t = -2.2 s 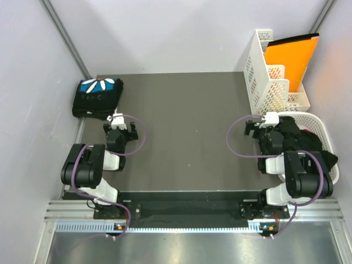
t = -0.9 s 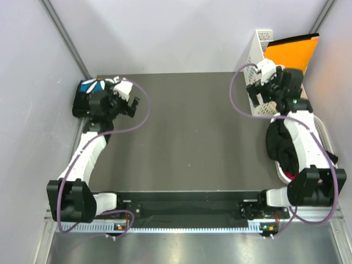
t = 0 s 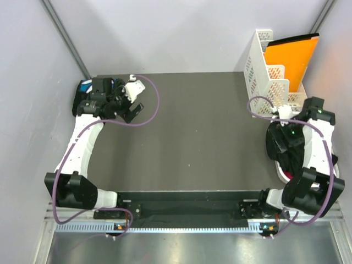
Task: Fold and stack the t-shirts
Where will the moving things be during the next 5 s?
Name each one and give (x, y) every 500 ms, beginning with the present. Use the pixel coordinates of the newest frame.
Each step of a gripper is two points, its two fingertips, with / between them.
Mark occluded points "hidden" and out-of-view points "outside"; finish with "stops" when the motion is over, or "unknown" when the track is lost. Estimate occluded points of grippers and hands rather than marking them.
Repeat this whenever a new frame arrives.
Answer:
black t-shirt with blue print: (297, 144) (297, 144) (297, 132) (285, 109) (242, 97) (206, 106) (198, 119) (203, 127) (206, 133) (205, 133) (204, 129)
robot's left gripper: (126, 98)/(138, 114) (141, 96)/(150, 113) (142, 100)/(151, 117) (144, 101)/(153, 118) (148, 103)/(156, 120) (157, 103)/(166, 118) (160, 98)/(168, 112) (162, 95)/(172, 108) (184, 96)/(190, 109) (185, 111)/(191, 120) (188, 114)/(188, 114)
robot's right gripper: (277, 151)/(293, 142) (280, 157)/(281, 156) (297, 122)/(297, 122) (278, 89)/(279, 89) (255, 59)/(255, 58) (214, 73)/(214, 72) (220, 95)/(220, 94) (222, 117)/(219, 93) (229, 92)/(241, 71) (229, 94)/(241, 74) (229, 96)/(240, 76)

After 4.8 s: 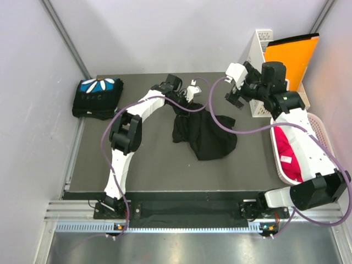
black t-shirt with blue print: (205, 131) (200, 123) (190, 109) (188, 115) (185, 121) (183, 123) (180, 124) (180, 124) (180, 124) (179, 125) (175, 128)
robot's left gripper: (188, 115)/(188, 115) (183, 83)/(183, 83) (170, 61)/(170, 61) (151, 93)/(151, 93) (142, 114)/(142, 114) (138, 116)/(138, 131) (140, 95)/(144, 110) (139, 85)/(145, 99) (130, 71)/(140, 84) (124, 66)/(135, 78) (125, 52)/(137, 63)
robot's right gripper: (229, 97)/(240, 77) (228, 103)/(239, 84) (225, 104)/(235, 86) (225, 103)/(236, 85) (224, 104)/(235, 89) (217, 99)/(228, 88) (216, 105)/(225, 97) (222, 128)/(227, 119) (214, 135)/(216, 127) (211, 135)/(211, 135) (190, 146)/(190, 146)

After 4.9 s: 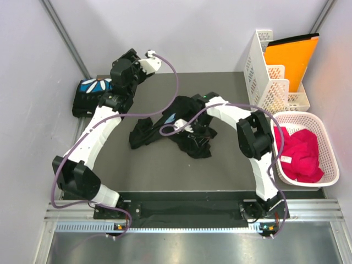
black t-shirt with blue print: (177, 127) (170, 132) (169, 133) (169, 133) (169, 133) (169, 133) (171, 132) (185, 125) (192, 122) stops
robot's left gripper: (125, 56)/(136, 67) (127, 48)/(139, 59) (126, 47)/(140, 58) (133, 63)/(144, 74) (132, 63)/(143, 74) (132, 66)/(143, 78) (134, 69)/(144, 80) (144, 77)/(153, 91) (173, 100)/(176, 115) (193, 121)/(192, 135) (195, 138)/(195, 138)
robot's right gripper: (199, 147)/(199, 146) (175, 156)/(169, 148) (197, 127)/(197, 116) (200, 108)/(205, 98) (200, 110)/(204, 101) (193, 110)/(194, 106) (196, 107)/(196, 107) (226, 90)/(226, 90) (232, 87)/(232, 87) stops

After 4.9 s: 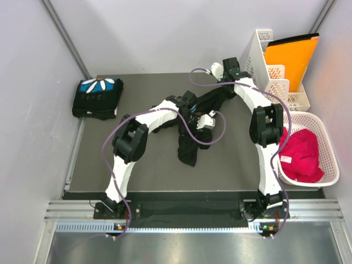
black t-shirt with blue print: (192, 122) (189, 118) (181, 109) (175, 105) (176, 107) (178, 107) stops
robot's left gripper: (195, 138)/(195, 139) (180, 131)/(180, 131) (148, 111)/(148, 111) (136, 97)/(136, 105) (133, 87)/(135, 101) (147, 103)/(147, 118) (153, 115)/(152, 128) (154, 113)/(153, 125) (153, 118)/(153, 118) stops
robot's right gripper: (232, 87)/(232, 87) (232, 86)/(232, 86) (231, 92)/(231, 92) (223, 100)/(223, 100) (225, 107)/(228, 102) (221, 120)/(223, 115) (219, 127)/(219, 122) (217, 129)/(218, 124) (216, 120)/(216, 120) (217, 121)/(218, 117) (217, 122)/(217, 117)

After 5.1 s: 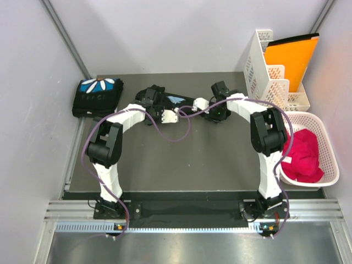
black t-shirt with blue print: (180, 106) (179, 106) (178, 110) (177, 117) (176, 116) (172, 113) (173, 114) (173, 114) (174, 113) (175, 111) (174, 101)
robot's left gripper: (153, 120)/(153, 120) (152, 118)/(152, 118) (146, 95)/(146, 95) (144, 102)/(144, 102) (129, 96)/(129, 96) (117, 76)/(122, 92) (146, 96)/(147, 111) (150, 124)/(150, 135) (150, 132)/(150, 132) (146, 108)/(146, 108) (122, 81)/(122, 81)
robot's right gripper: (215, 122)/(216, 117) (216, 119)/(216, 119) (227, 107)/(227, 107) (227, 110)/(227, 110) (226, 105)/(226, 105) (227, 107)/(227, 107) (227, 107)/(227, 107) (226, 107)/(226, 107) (225, 105)/(225, 105) (227, 105)/(227, 105) (237, 86)/(237, 86)

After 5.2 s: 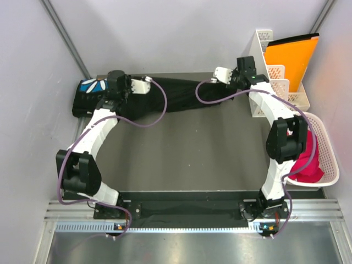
black t-shirt with blue print: (174, 96) (179, 93) (186, 104) (186, 108) stops
robot's left gripper: (113, 77)/(113, 77) (123, 75)/(123, 75) (144, 110)/(144, 110) (146, 122)/(146, 122) (143, 110)/(144, 120) (150, 111)/(151, 117) (148, 128)/(149, 133) (150, 130)/(151, 136) (150, 129)/(151, 136) (151, 129)/(153, 137) (152, 133)/(152, 133)
robot's right gripper: (242, 80)/(242, 80) (249, 65)/(249, 65) (245, 77)/(245, 77) (243, 81)/(243, 81) (242, 81)/(242, 81) (241, 82)/(241, 82) stops

